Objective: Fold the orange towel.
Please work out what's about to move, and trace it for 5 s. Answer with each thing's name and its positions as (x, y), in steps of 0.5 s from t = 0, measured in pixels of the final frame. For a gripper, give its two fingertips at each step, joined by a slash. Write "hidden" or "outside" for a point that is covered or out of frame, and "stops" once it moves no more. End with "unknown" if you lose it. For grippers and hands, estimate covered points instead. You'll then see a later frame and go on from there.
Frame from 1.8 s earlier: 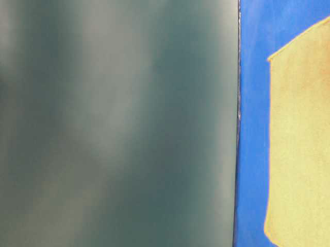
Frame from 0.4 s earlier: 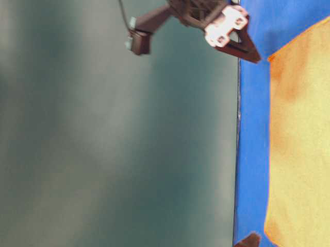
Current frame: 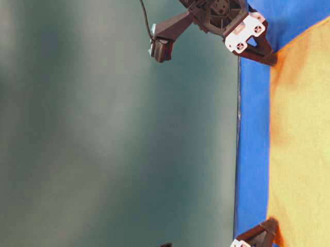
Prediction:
orange towel: (301, 140) (301, 140) (290, 137) (290, 139) (301, 135) (314, 123) (318, 119) (319, 121) (319, 121) (319, 123) (320, 126)
left gripper: (272, 218)/(278, 222) (270, 221)/(272, 223) (244, 219)/(246, 221) (249, 222)/(252, 225) outside outside outside outside outside (278, 244)/(284, 246) outside
right gripper: (273, 65)/(277, 61) (271, 66)/(273, 63) (245, 62)/(248, 59) (246, 61)/(249, 58) (282, 42)/(285, 38) (320, 18)/(321, 14) (324, 11)/(329, 5) (315, 13)/(328, 4) (297, 21)/(310, 12) (294, 32)/(300, 25) (314, 34)/(319, 28)

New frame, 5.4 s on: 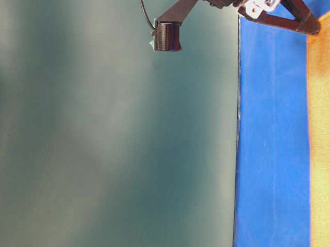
orange towel: (320, 128) (320, 130) (288, 126) (264, 131) (256, 138) (253, 123) (259, 69) (264, 34) (279, 50) (292, 64) (295, 71)
left gripper: outside outside outside outside (194, 215)/(201, 220) (195, 124)/(204, 130) (203, 45)/(213, 49) (226, 12)/(237, 13) (276, 39)/(286, 42) (319, 64)/(329, 68) (299, 77)/(324, 78)
right gripper: (316, 34)/(320, 29) (319, 33)/(322, 29) (239, 37)/(243, 32) (201, 35)/(205, 31) (196, 55)/(200, 51) (179, 98)/(182, 94) (174, 91)/(178, 87) (184, 72)/(187, 68) (205, 91)/(209, 88) (224, 108)/(227, 104) (223, 110)/(228, 107)

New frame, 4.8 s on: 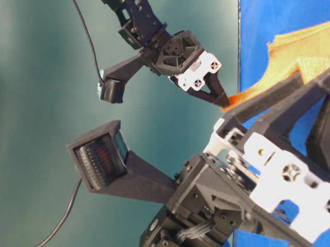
orange towel: (293, 64) (298, 79) (300, 89) (300, 89) (300, 89) (300, 89) (300, 89) (300, 89) (299, 90) (295, 89) (286, 85)
left gripper: (311, 72)/(329, 75) (282, 85)/(315, 83) (197, 131)/(219, 150) (180, 181)/(194, 194) (179, 208)/(191, 224) (194, 173)/(204, 182) (235, 134)/(241, 138) (264, 124)/(269, 127) (270, 125)/(274, 128) (262, 126)/(265, 129) (245, 124)/(249, 127)
right gripper: (226, 108)/(229, 104) (219, 114)/(225, 112) (199, 94)/(204, 90) (186, 17)/(197, 9) outside outside (241, 41)/(245, 37) (273, 53)/(277, 49) (272, 55)/(275, 52) (261, 52)/(264, 49) (241, 47)/(245, 43)

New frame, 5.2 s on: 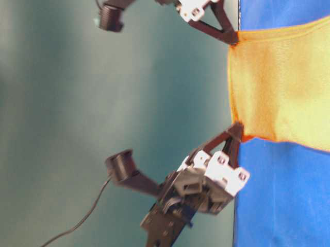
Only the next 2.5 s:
orange towel: (283, 84) (289, 84) (315, 82) stops
left gripper: (239, 122)/(242, 126) (256, 134)/(261, 138) (329, 144)/(329, 149) (329, 143)/(329, 151) (285, 154)/(293, 171) (218, 179)/(238, 199)
right gripper: (234, 45)/(238, 41) (253, 27)/(257, 23) (329, 17)/(329, 12) (329, 16)/(329, 10) (329, 19)/(329, 10) outside

